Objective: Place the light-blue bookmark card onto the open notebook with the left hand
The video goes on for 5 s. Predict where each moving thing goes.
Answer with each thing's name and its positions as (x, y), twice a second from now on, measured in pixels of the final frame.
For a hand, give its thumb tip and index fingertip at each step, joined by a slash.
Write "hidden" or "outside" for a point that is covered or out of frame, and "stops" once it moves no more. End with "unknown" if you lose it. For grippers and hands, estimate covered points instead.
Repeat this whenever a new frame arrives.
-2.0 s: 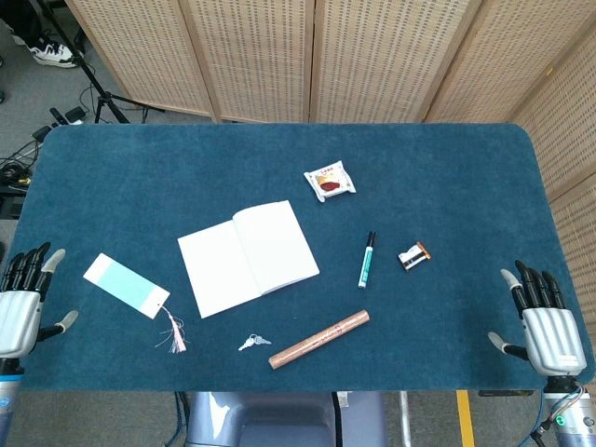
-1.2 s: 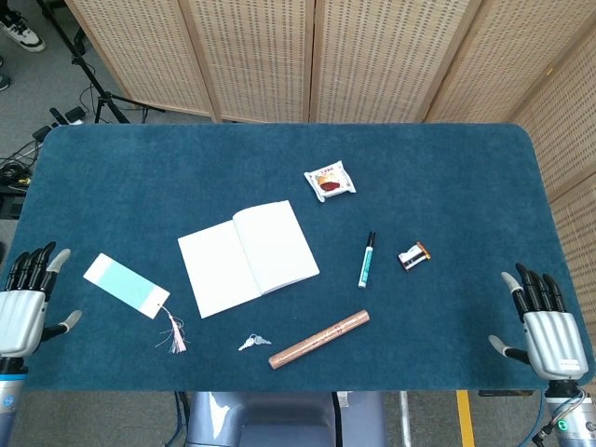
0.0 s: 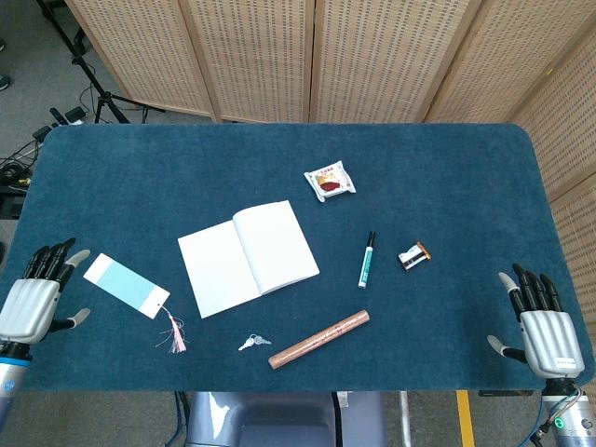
left robot hand: (88, 311)/(88, 252) (86, 293)/(99, 244) (91, 291)/(112, 247) (104, 292)/(129, 254) (110, 294)/(133, 262) (111, 297)/(134, 264) (112, 299)/(134, 266) (111, 299)/(133, 267) (113, 297)/(135, 266) stops

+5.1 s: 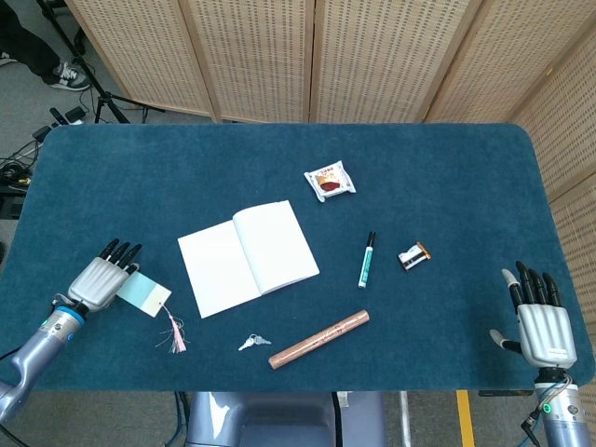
light-blue bookmark card with pink tassel: (128, 283) (128, 281) (136, 268) (185, 256) (198, 253) (231, 261) (234, 266) (220, 265) (222, 269) (220, 266) (223, 264)
left robot hand: (116, 293)/(138, 267) (117, 291)/(138, 265) (127, 277)/(147, 251) (177, 264)/(197, 241) (191, 262)/(212, 240) (222, 266)/(246, 248) (226, 270)/(250, 253) (213, 269)/(236, 252) (215, 273)/(238, 257) (214, 271)/(236, 254) (216, 269)/(238, 252)
right robot hand: (491, 331)/(504, 270) (491, 331)/(503, 270) (493, 331)/(505, 270) (497, 328)/(512, 267) (508, 324)/(526, 264) stops

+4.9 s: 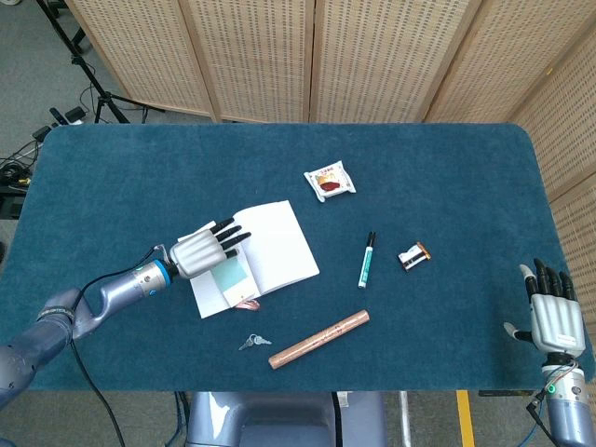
left robot hand: (216, 269)/(238, 252) (215, 269)/(238, 251) (205, 272)/(234, 242) (197, 282)/(227, 232) (169, 298)/(197, 243) (171, 303)/(201, 250) (176, 300)/(203, 250) (179, 302)/(206, 250) (183, 302)/(210, 251) (185, 301)/(213, 251) (188, 299)/(216, 250)
right robot hand: (506, 324)/(521, 265) (506, 323)/(521, 265) (502, 323)/(518, 265) (496, 324)/(510, 265) (491, 328)/(505, 267) (493, 329)/(507, 267) (490, 330)/(504, 269) stops

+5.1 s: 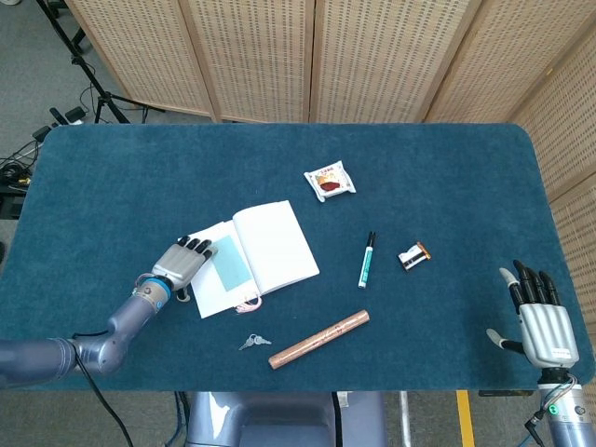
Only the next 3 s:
left robot hand: (189, 299)/(217, 250) (193, 299)/(221, 249) (195, 298)/(223, 248) (195, 297)/(223, 248) (203, 293)/(233, 243) (185, 280)/(207, 221) (110, 302)/(106, 237)
right robot hand: (488, 331)/(501, 269) (487, 330)/(500, 269) (486, 331)/(499, 269) (487, 331)/(500, 269) (486, 331)/(499, 270) (486, 332)/(498, 270) (476, 331)/(486, 269)

